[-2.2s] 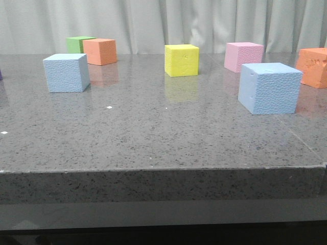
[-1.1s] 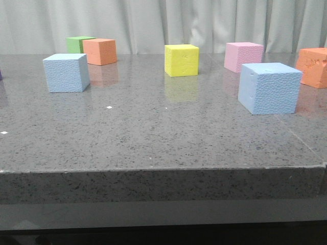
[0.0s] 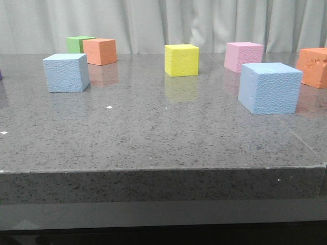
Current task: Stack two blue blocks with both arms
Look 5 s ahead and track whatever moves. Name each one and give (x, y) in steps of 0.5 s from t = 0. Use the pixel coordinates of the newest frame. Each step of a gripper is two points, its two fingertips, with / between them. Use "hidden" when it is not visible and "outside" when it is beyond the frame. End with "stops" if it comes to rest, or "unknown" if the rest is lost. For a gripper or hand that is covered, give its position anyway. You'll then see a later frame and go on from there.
light blue foam block: (270, 88) (270, 88) (270, 88) (270, 88) (270, 88) (270, 88) (270, 88) (270, 88) (270, 88) (271, 88) (269, 81)
robot's right gripper: outside outside outside outside outside (318, 8)/outside (271, 5)/(319, 14) (248, 43)/(291, 50) (242, 67)/(283, 73) (247, 82)/(283, 87) (249, 81)/(281, 85)

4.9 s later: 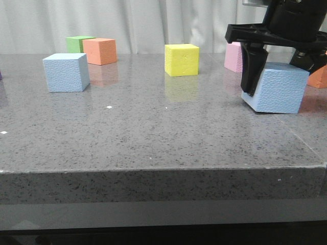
light blue foam block: (276, 87) (233, 52) (207, 58) (183, 76) (182, 82) stops
robot's right gripper: (249, 82)/(281, 86) (207, 48)/(240, 53) (170, 58)/(202, 60) (164, 74)/(194, 75) (161, 75)/(198, 76) outside outside outside outside outside outside

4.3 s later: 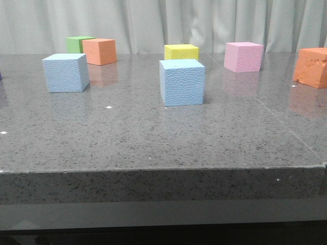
light blue foam block: (66, 72) (66, 72) (66, 72) (66, 72) (66, 72) (72, 68) (86, 56) (126, 23) (169, 5) (179, 17) (182, 35)
robot's left gripper: outside outside outside (25, 9)/(58, 13) (48, 40)/(80, 42) (54, 70)/(85, 71) (63, 72)/(87, 72) (118, 14)/(134, 13) outside (179, 6)/(186, 13) (181, 32)/(188, 41)

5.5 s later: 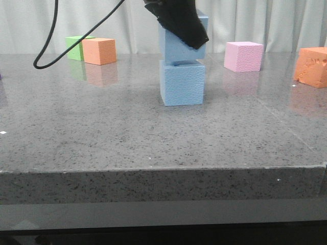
light blue foam block: (183, 37) (183, 43) stops
robot's left gripper: (182, 31)/(189, 40) (183, 38)/(190, 46) (182, 34)/(191, 44) outside outside outside outside outside outside outside outside

